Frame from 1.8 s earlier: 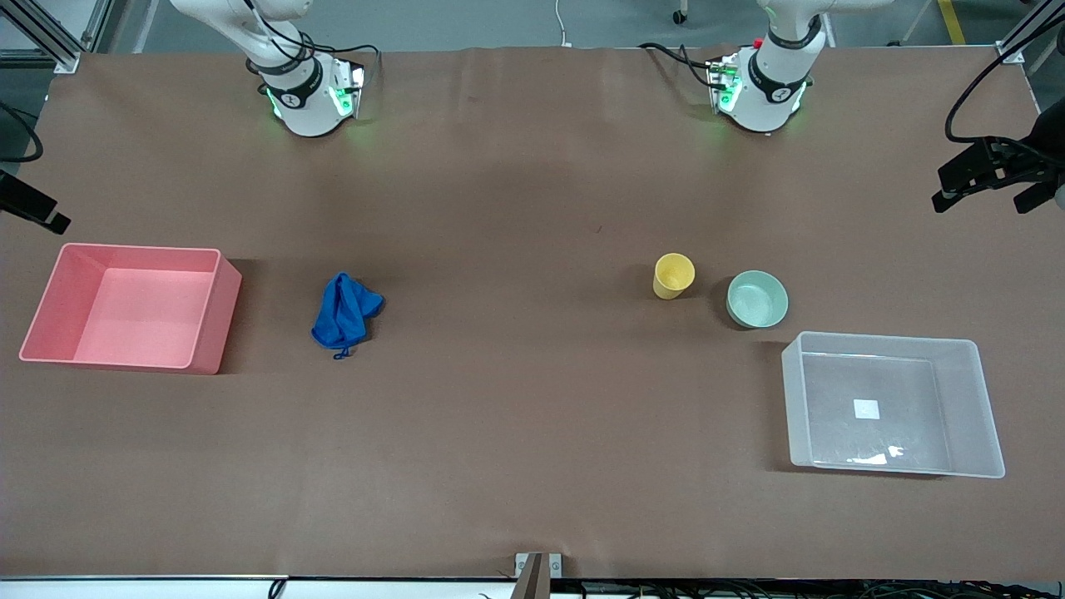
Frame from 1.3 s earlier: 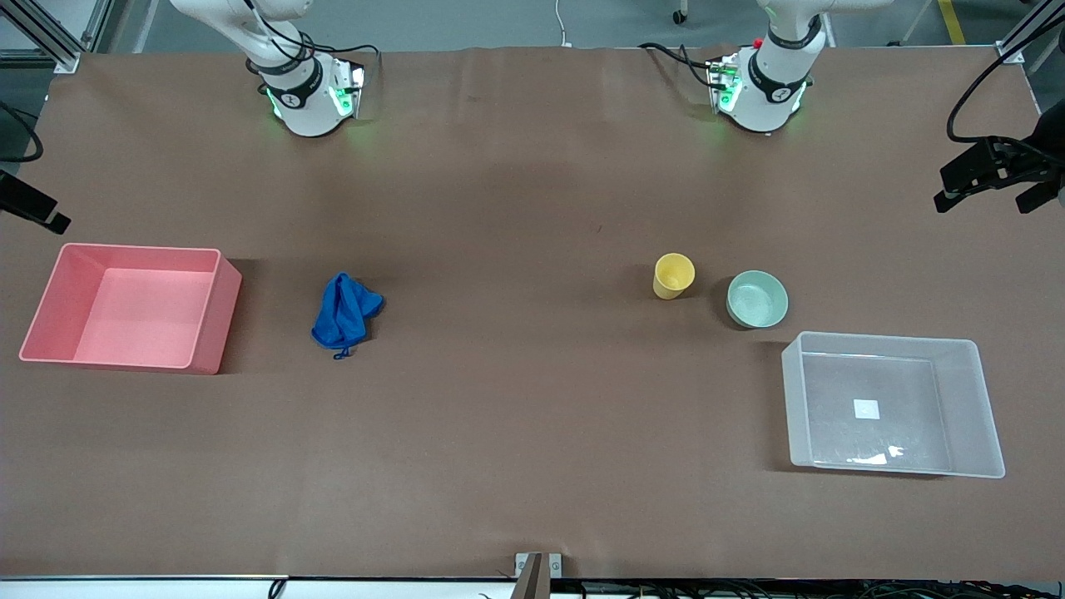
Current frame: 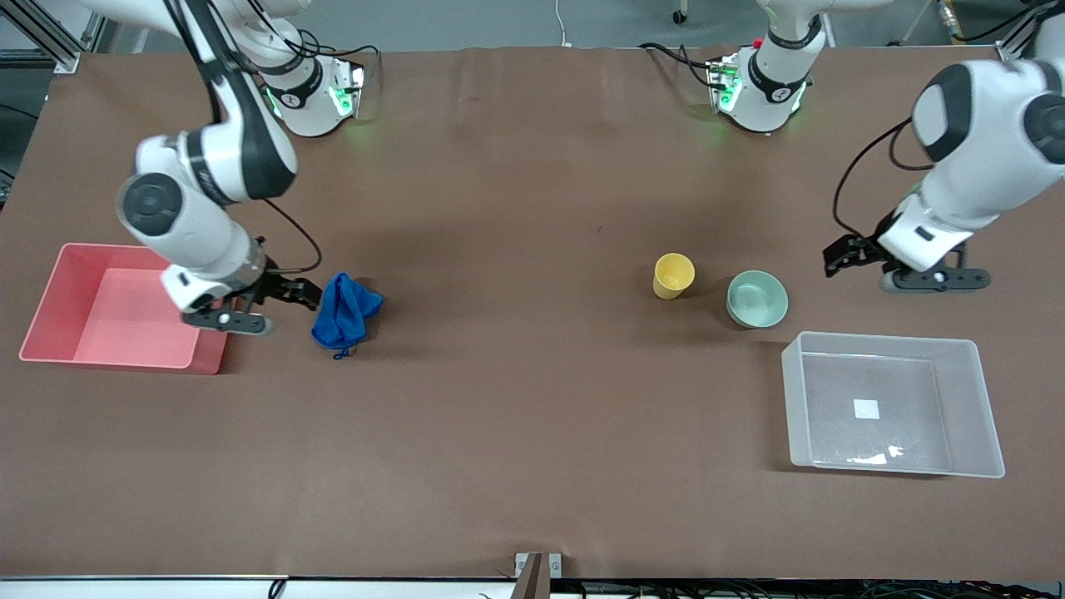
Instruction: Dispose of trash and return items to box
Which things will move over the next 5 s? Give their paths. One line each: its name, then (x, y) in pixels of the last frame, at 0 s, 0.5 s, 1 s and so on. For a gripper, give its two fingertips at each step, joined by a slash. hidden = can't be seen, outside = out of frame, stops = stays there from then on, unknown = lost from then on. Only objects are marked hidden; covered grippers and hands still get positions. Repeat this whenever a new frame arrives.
blue cloth: (346, 313) (345, 312) (344, 311) (343, 310) (237, 288) (146, 288) (146, 300) (172, 310) stops
green bowl: (757, 299) (756, 299) (755, 299) (754, 299) (780, 303) (833, 343) (858, 375) (856, 392) (847, 391) stops
robot's left gripper: (830, 273)/(882, 272) (791, 275)/(835, 275) (769, 290)/(807, 290) (767, 301)/(780, 301) (795, 304)/(796, 304) (870, 336)/(872, 336) (899, 383)/(901, 383) (880, 393)/(882, 393) (870, 393)/(876, 393) (884, 398)/(927, 400) (799, 311)/(851, 314)
robot's right gripper: (265, 301)/(314, 306) (313, 308)/(355, 310) (330, 316)/(357, 317) (334, 309)/(339, 309) (241, 282)/(247, 283) (103, 284)/(108, 283) (146, 309)/(151, 309) (141, 310)/(166, 307) (53, 286)/(109, 285) (25, 238)/(86, 244) (33, 206)/(96, 216)

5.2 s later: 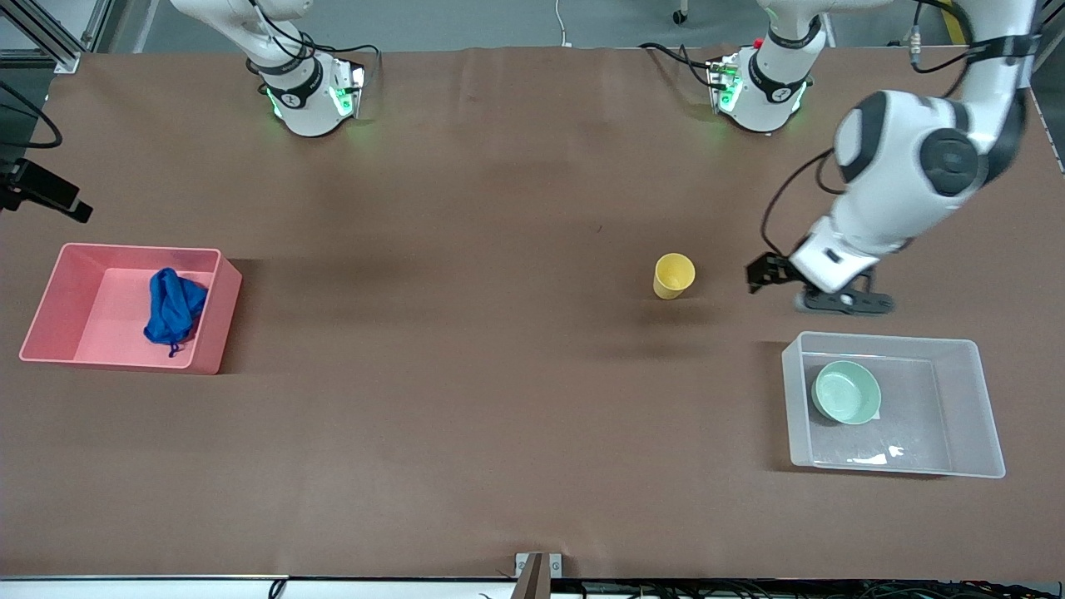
yellow cup: (672, 276) (672, 276) (672, 276) (674, 273) (727, 283) (783, 293) (828, 323) (869, 362) (873, 384) (858, 384) (849, 382)
robot's left gripper: (752, 288)/(802, 292) (697, 262)/(739, 267) (680, 270)/(717, 274) (688, 274)/(697, 274) (697, 277)/(698, 277) (785, 287)/(787, 287) (884, 320)/(885, 320) (913, 365)/(915, 365) (891, 386)/(893, 386) (871, 383)/(873, 383) (863, 390)/(890, 391)
robot's right gripper: (21, 205)/(86, 215) outside/(66, 211) outside/(60, 211) outside/(59, 212) outside/(62, 212) outside/(58, 214) outside/(58, 214) outside/(59, 215) stops

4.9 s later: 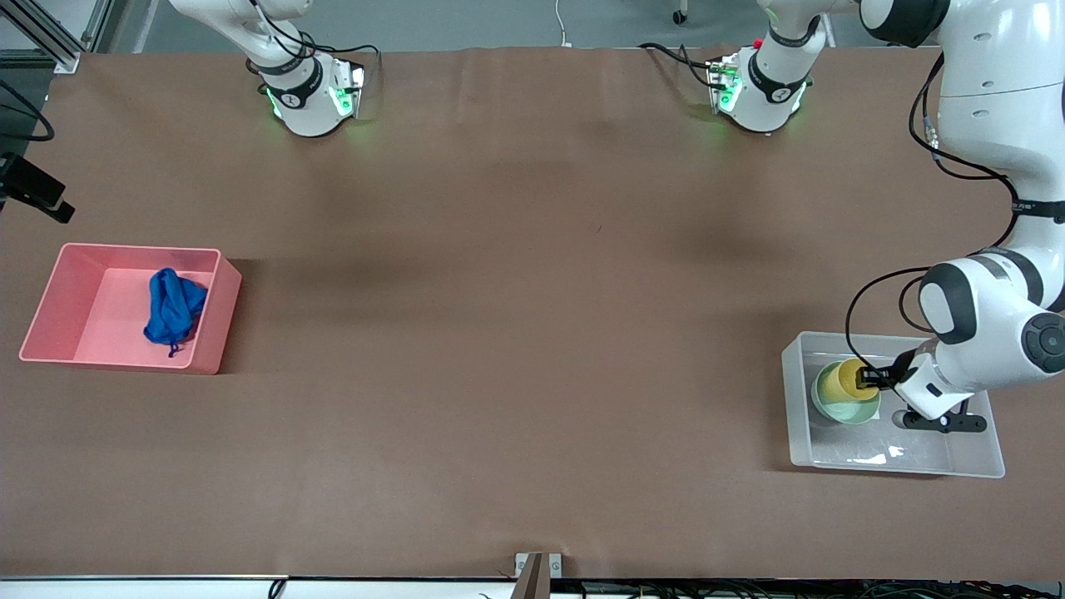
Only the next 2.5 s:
robot's left gripper: (860, 385)/(880, 386) (909, 371)/(967, 374) (927, 252)/(997, 254) (954, 215)/(1030, 216) (959, 218)/(1036, 218) (955, 208)/(1031, 208)

